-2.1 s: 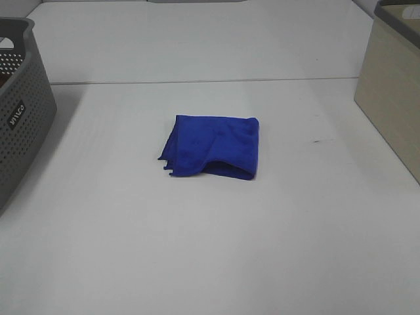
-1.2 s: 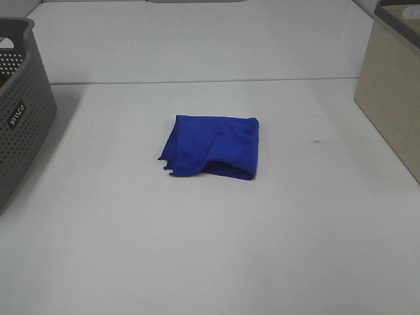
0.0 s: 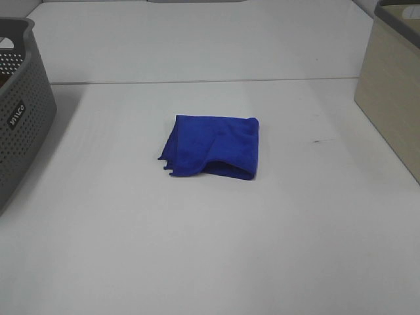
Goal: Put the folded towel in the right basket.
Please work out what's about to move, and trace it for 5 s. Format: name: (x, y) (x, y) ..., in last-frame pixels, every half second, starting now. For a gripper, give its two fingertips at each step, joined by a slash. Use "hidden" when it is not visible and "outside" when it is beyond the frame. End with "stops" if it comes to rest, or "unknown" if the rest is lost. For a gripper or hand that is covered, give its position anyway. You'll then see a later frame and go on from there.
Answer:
folded blue towel: (213, 146) (213, 146) (213, 146) (213, 146) (213, 146) (213, 146) (213, 146) (213, 146) (179, 147) (214, 100) (277, 34)
black robot gripper: outside outside outside outside outside (299, 63)/(350, 90) (259, 115)/(299, 139) (229, 127)/(263, 149) (205, 146)/(220, 151) outside outside

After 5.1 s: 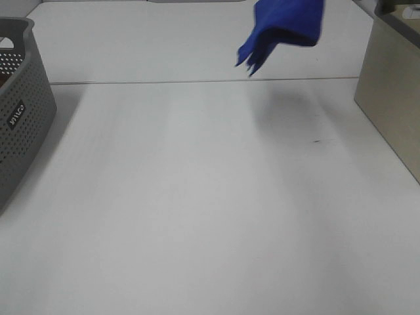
folded blue towel: (285, 25) (409, 14) hidden hidden hidden hidden hidden hidden hidden hidden hidden

